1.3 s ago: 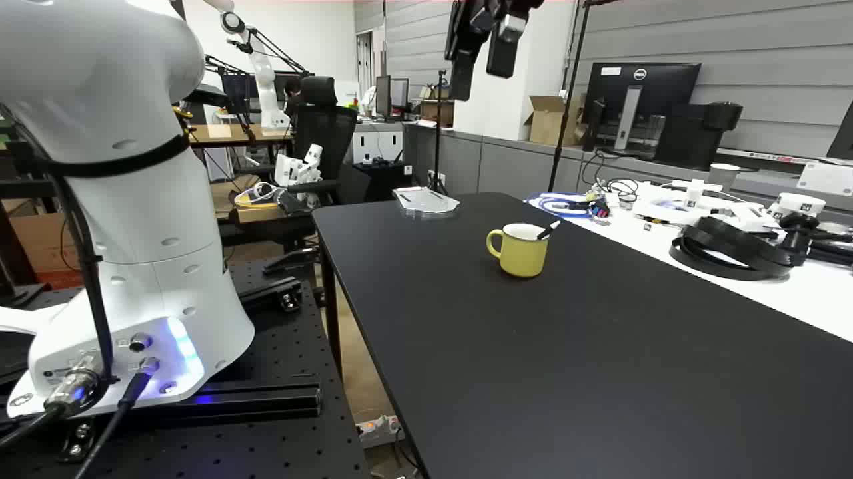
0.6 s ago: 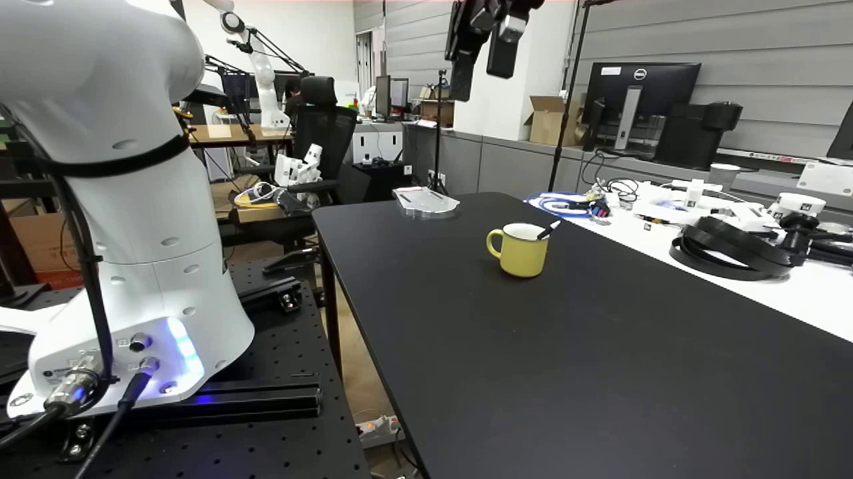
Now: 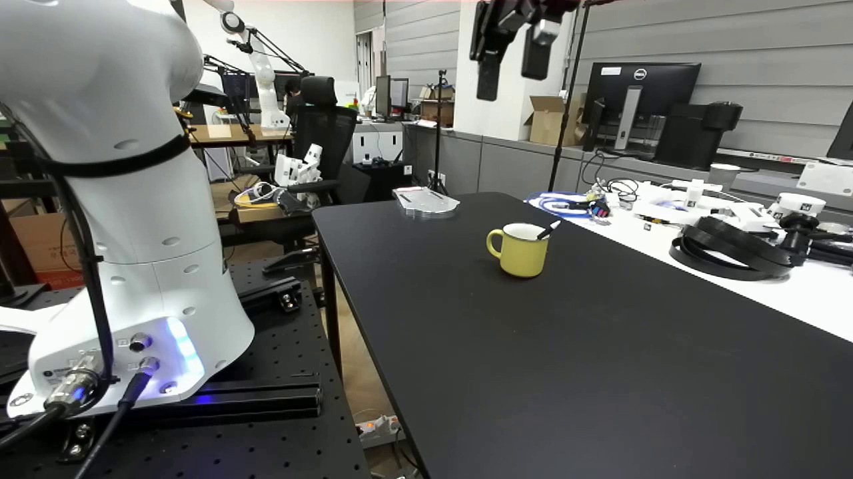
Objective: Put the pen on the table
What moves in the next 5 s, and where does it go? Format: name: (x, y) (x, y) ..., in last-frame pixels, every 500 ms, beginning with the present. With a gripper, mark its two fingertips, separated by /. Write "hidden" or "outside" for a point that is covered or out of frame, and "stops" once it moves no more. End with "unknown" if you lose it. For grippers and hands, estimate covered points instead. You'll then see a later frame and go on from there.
black robot gripper: (486, 100)/(533, 77) (577, 118)/(642, 109) (592, 150)/(650, 157) (605, 153)/(621, 161) (595, 159)/(608, 169) (586, 165)/(594, 177) (569, 206)/(576, 218) (559, 217)/(566, 226) (551, 213)/(558, 222) (548, 217)/(554, 224) (546, 223)/(550, 228)

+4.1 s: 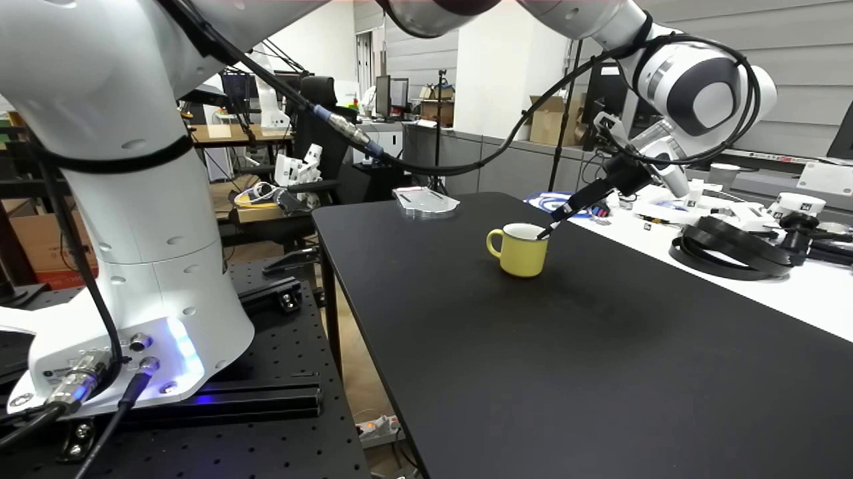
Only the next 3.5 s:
black and white pen: (537, 241) (536, 240) (535, 240) (535, 236) (542, 216) (564, 193) (577, 214) (590, 235)
black robot gripper: (550, 213)/(557, 221) (548, 218)/(553, 225) (546, 223)/(549, 228) (544, 224)/(547, 228) (551, 204)/(554, 208) (573, 183)/(575, 186) (585, 206)/(587, 210) (597, 229)/(598, 234)

